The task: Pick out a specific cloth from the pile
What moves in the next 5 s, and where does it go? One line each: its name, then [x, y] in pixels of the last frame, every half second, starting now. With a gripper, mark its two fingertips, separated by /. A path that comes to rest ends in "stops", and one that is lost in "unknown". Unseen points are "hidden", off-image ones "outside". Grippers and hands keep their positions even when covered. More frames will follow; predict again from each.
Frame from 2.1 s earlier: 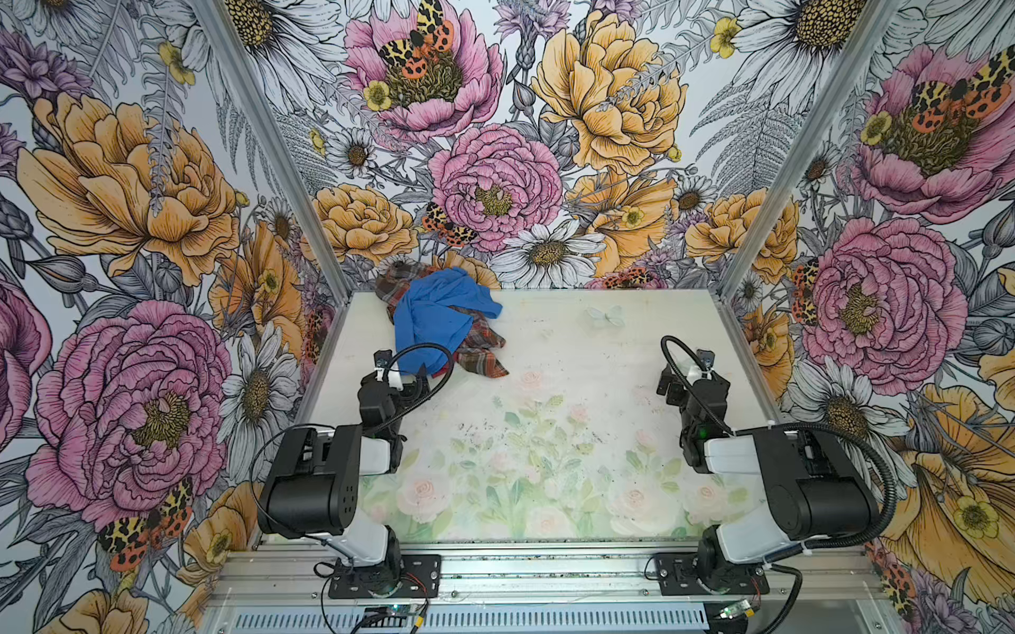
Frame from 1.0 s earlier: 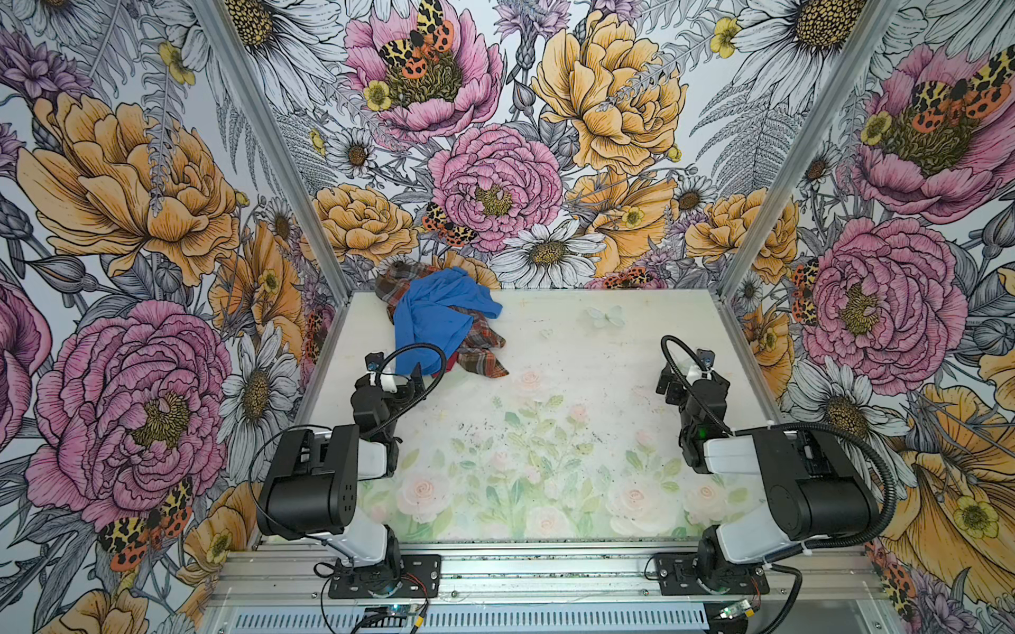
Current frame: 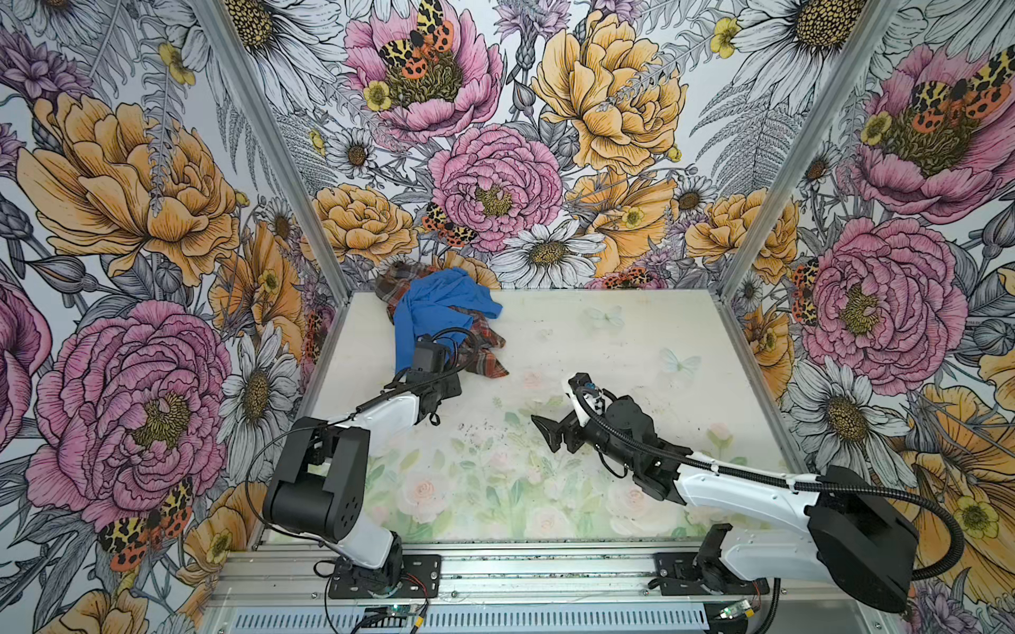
red cloth: [442, 334] [442, 334] [442, 334] [442, 334] [434, 328] [419, 317] [465, 254] [610, 325] [587, 356] stops
blue cloth: [438, 315] [438, 315] [438, 315] [438, 315] [442, 308] [450, 295] [425, 320] stops
plaid cloth: [446, 322] [446, 322] [446, 322] [446, 322] [437, 318] [422, 311] [447, 339] stops
left gripper: [430, 361]/[455, 361] [442, 357]/[466, 358] [462, 349]/[482, 355] [467, 345]/[481, 350] [443, 313]/[451, 315] [400, 262]/[408, 262] [493, 95]/[503, 95] [587, 218]/[595, 222] [523, 290]/[541, 292] [528, 326]/[553, 326] [530, 342]/[552, 344]
right gripper: [531, 417]/[568, 399] [531, 414]/[568, 396] [538, 404]/[576, 390] [538, 402]/[576, 388] [542, 400]/[580, 386] [547, 399]/[585, 385] [582, 374]/[623, 371] [637, 371]/[680, 377] [640, 375]/[679, 380] [640, 365]/[667, 369] [635, 356]/[651, 359]

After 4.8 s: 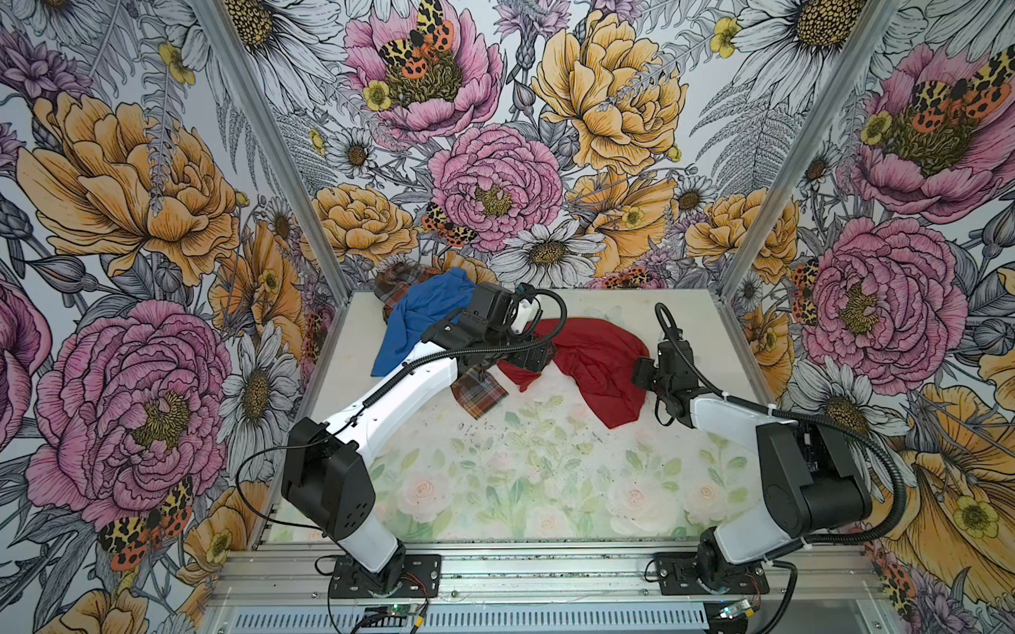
red cloth: [585, 358] [585, 358] [585, 358] [655, 319] [704, 315] [638, 314] [671, 311] [662, 316] [629, 331] [656, 331] [650, 339]
left gripper: [533, 347]/[555, 349] [525, 334]/[547, 338] [511, 322]/[531, 325] [496, 315]/[519, 320] [492, 310]/[515, 314] stops
right gripper: [638, 360]/[655, 361] [631, 350]/[645, 355] [630, 355]/[638, 358] [703, 241]/[709, 246] [697, 225]/[704, 230] [676, 257]/[681, 262] [708, 245]/[712, 249] [655, 241]/[659, 245] [651, 271]/[655, 276] [699, 276]/[704, 281] [661, 283]/[666, 288]

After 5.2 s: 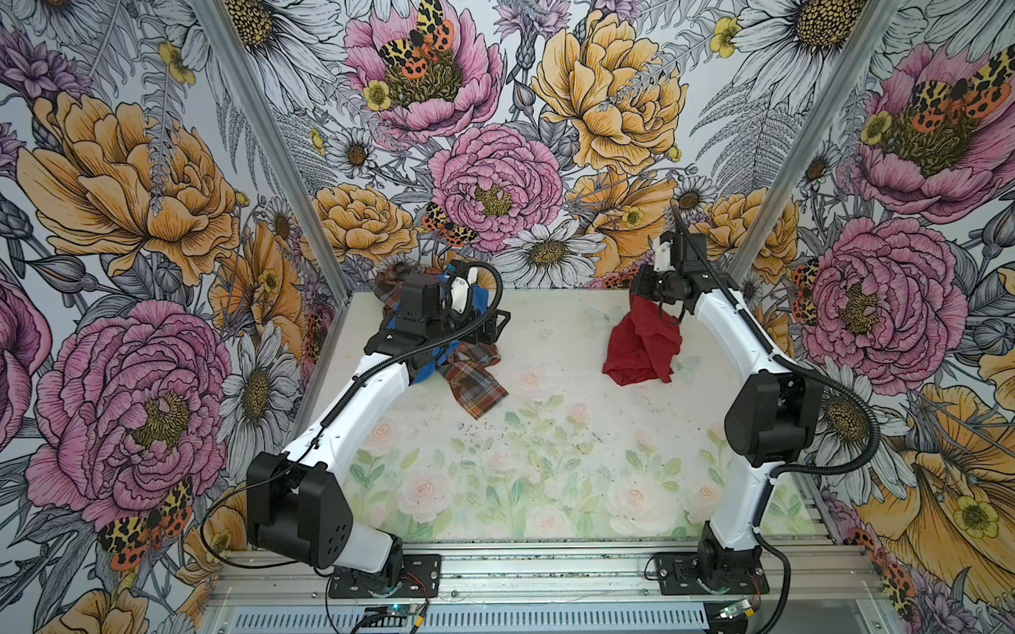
left gripper: [490, 311]/[512, 314] [498, 315]/[520, 320] [514, 325]/[536, 334] [526, 334]/[548, 347] stops
right gripper: [633, 287]/[638, 292] [640, 305]/[644, 312] [633, 326]/[636, 337] [618, 334]/[623, 350] [592, 363]/[605, 380] [597, 363]/[611, 382] [612, 343]/[625, 362] [635, 327]/[643, 341] [672, 322]/[676, 336] [670, 317]/[673, 333] [673, 307]/[675, 325]

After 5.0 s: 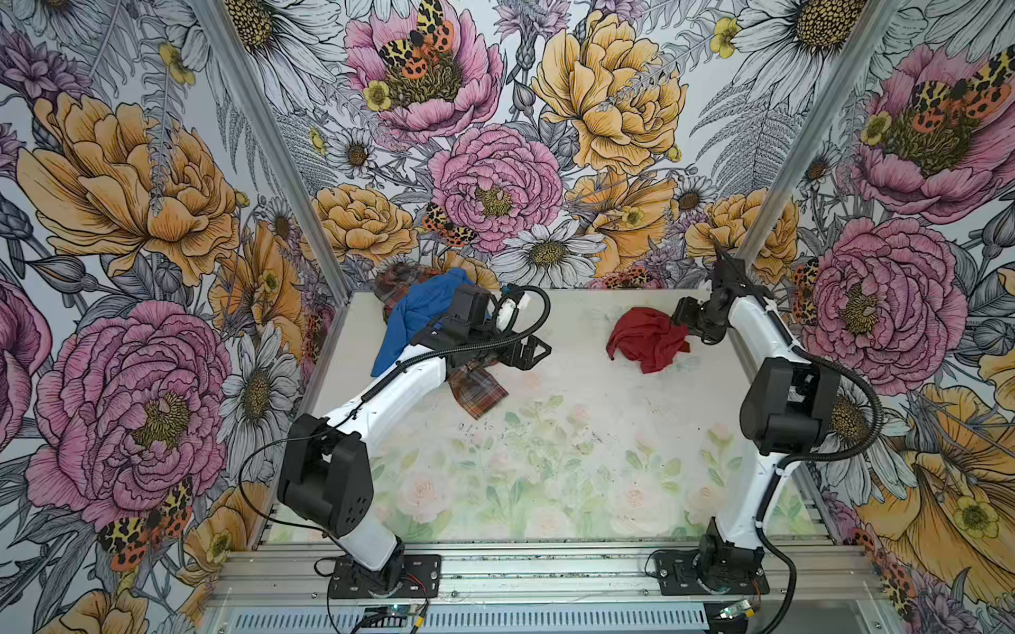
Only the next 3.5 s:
left gripper: [530, 336]/[552, 349] [530, 336]/[552, 347] [530, 336]/[552, 347] [524, 333]/[546, 344] [478, 329]/[506, 333] [381, 361]/[437, 356] [368, 384]/[420, 378] [370, 371]/[419, 366]
right gripper: [676, 307]/[677, 325] [639, 304]/[641, 319] [636, 320]/[638, 335] [644, 331]/[645, 347] [663, 337]/[672, 353] [691, 375]/[733, 378] [675, 380]/[717, 380] [666, 377]/[709, 376]

